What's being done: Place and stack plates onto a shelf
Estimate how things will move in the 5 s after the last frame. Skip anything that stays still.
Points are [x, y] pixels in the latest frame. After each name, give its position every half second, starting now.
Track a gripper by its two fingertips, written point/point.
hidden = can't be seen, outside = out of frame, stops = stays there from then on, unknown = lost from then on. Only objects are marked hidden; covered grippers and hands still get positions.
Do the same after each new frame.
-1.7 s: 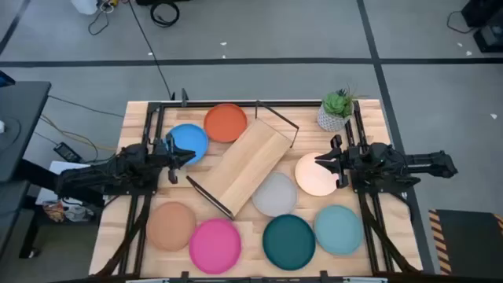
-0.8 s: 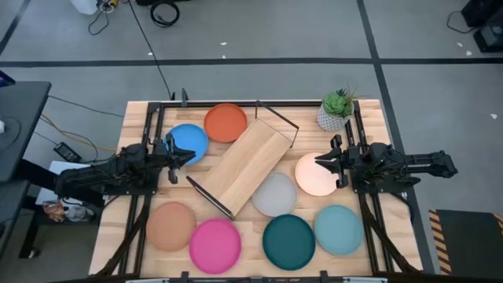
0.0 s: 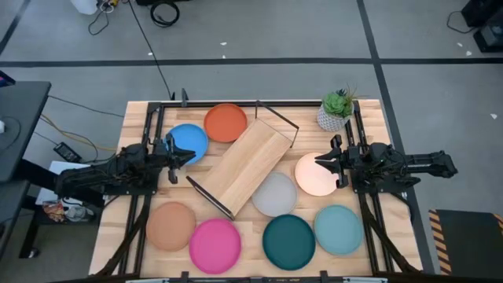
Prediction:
pale peach plate: [317, 174] [317, 174] [317, 174] [317, 174] [317, 174] [317, 174] [317, 174] [317, 173] [313, 172] [298, 167] [265, 152]
robot's left gripper: [195, 153]/[195, 155] [195, 153]/[195, 155] [195, 153]/[195, 154] [193, 148]/[193, 150] [187, 143]/[188, 146] [180, 145]/[181, 148] stops
robot's right gripper: [315, 160]/[315, 158] [316, 159]/[316, 156] [327, 148]/[326, 146] [309, 144]/[310, 141] [294, 157]/[295, 154] [291, 171]/[294, 165] [304, 192]/[306, 185] [310, 194]/[312, 189] [313, 194]/[313, 194] [300, 189]/[300, 189] [270, 171]/[270, 171]

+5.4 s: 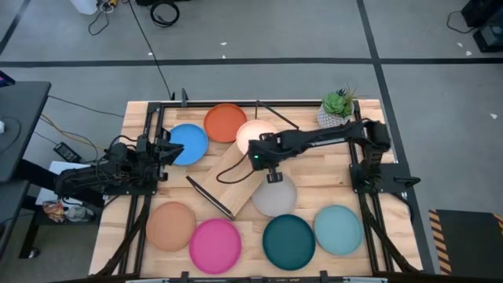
grey plate: [274, 194] [274, 194] [274, 194] [274, 194] [274, 194] [274, 194] [274, 194] [278, 191] [290, 186] [293, 177] [276, 159]
robot's right gripper: [264, 162]/[264, 162] [267, 162]/[267, 162] [267, 165]/[267, 161] [269, 197]/[269, 191] [297, 209]/[296, 203] [298, 206]/[296, 202] [298, 204]/[295, 201] [301, 201]/[299, 200] [310, 203]/[310, 203] [308, 199]/[308, 199] [288, 182]/[288, 182]

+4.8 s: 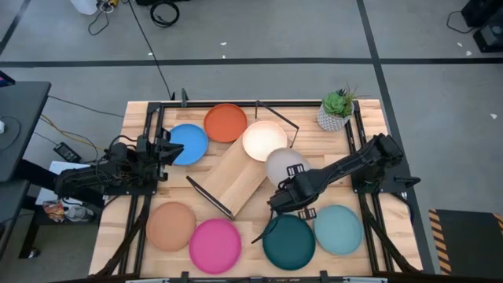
grey plate: [288, 169] [256, 143] [261, 139] [264, 139] stops
robot's right gripper: [299, 192]/[299, 192] [270, 165]/[270, 165] [273, 157]/[273, 157] [275, 159]/[274, 157] [276, 157]/[276, 156] [278, 161]/[278, 159] [279, 158]/[277, 154] [283, 169]/[283, 164] [291, 192]/[291, 187] [288, 213]/[289, 204] [290, 221]/[291, 213]

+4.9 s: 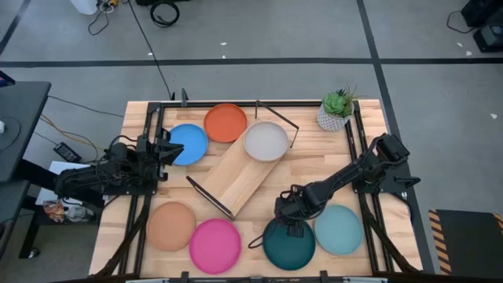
dark teal plate: [288, 242] [289, 241] [270, 217] [250, 192] [237, 177] [233, 178] [229, 179] stops
robot's right gripper: [290, 220]/[291, 211] [294, 217]/[294, 214] [285, 197]/[285, 197] [263, 162]/[263, 162] [239, 155]/[239, 155] [234, 158]/[234, 157] [234, 161]/[234, 159] [231, 150]/[231, 148] [231, 152]/[232, 151] [231, 157]/[231, 156] [238, 160]/[238, 160]

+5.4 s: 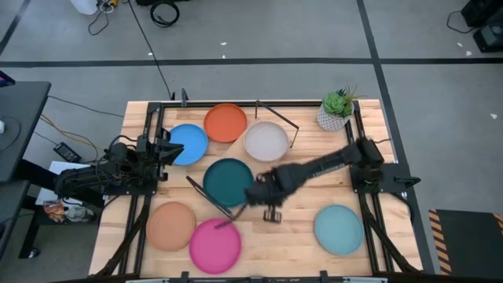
light teal plate: [339, 230] [339, 230] [339, 230] [335, 225] [330, 216] [295, 184] [270, 155] [263, 143] stops
robot's right gripper: [272, 200]/[272, 200] [305, 236]/[308, 232] [319, 245]/[322, 241] [320, 245]/[324, 241] [319, 237]/[319, 237] [299, 207]/[299, 207] [277, 179]/[277, 179] [274, 158]/[274, 158] [275, 159]/[274, 155] [280, 150]/[280, 146] [286, 149]/[286, 145]

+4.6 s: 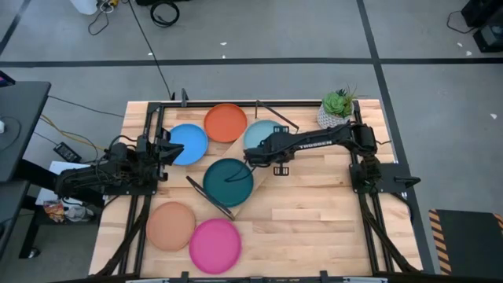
bright blue plate: [186, 144] [186, 144] [186, 144] [186, 144] [186, 144] [186, 144] [186, 144] [184, 143] [185, 140] [194, 132] [209, 144]
robot's left gripper: [183, 146]/[183, 148] [183, 146]/[183, 148] [183, 146]/[183, 148] [182, 144]/[181, 147] [188, 126]/[189, 126] [194, 143]/[197, 147] [197, 152]/[201, 157] [199, 151]/[202, 157] [198, 154]/[199, 155] [198, 152]/[198, 153] [208, 165]/[208, 165]
robot's right gripper: [282, 151]/[282, 146] [284, 151]/[284, 147] [274, 171]/[274, 167] [285, 176]/[286, 172] [282, 180]/[282, 177] [281, 181]/[282, 178] [278, 183]/[278, 179] [277, 183]/[278, 179] [277, 183]/[278, 179] [277, 183]/[278, 179] [286, 177]/[287, 173]

